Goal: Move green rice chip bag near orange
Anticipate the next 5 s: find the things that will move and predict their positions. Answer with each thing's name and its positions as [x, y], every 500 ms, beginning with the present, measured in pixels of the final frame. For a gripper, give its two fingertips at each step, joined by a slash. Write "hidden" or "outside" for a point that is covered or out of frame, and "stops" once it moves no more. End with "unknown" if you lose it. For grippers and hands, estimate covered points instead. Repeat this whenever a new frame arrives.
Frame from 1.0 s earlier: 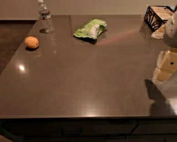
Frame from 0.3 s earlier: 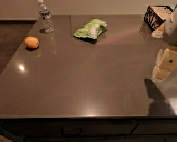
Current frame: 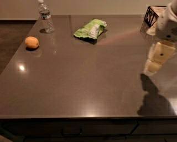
green rice chip bag: [91, 29] [91, 29] [91, 29] [91, 29] [91, 29] [91, 29] [91, 29] [91, 29] [91, 29] [90, 29] [86, 29]
robot gripper: [147, 74]/[150, 60] [132, 61]/[136, 49] [120, 51]/[126, 41] [108, 43]/[116, 34] [99, 38]/[109, 29] [92, 35]/[106, 27] [87, 36]/[106, 28] [82, 37]/[106, 28] [82, 38]/[106, 29] [86, 37]/[102, 31] [87, 36]/[96, 32]

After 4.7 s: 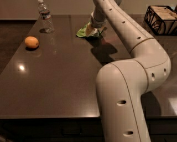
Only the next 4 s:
green rice chip bag: [90, 29] [85, 30] [79, 32] [72, 35] [65, 38] [59, 40] [53, 42] [50, 43] [50, 44]
robot gripper: [88, 36]/[100, 32] [87, 35]/[94, 33] [84, 37]/[88, 34] [78, 39]/[82, 36] [73, 41]/[76, 39] [67, 41]/[70, 39] [60, 41]/[63, 39] [57, 42]/[60, 39] [56, 44]/[61, 39]

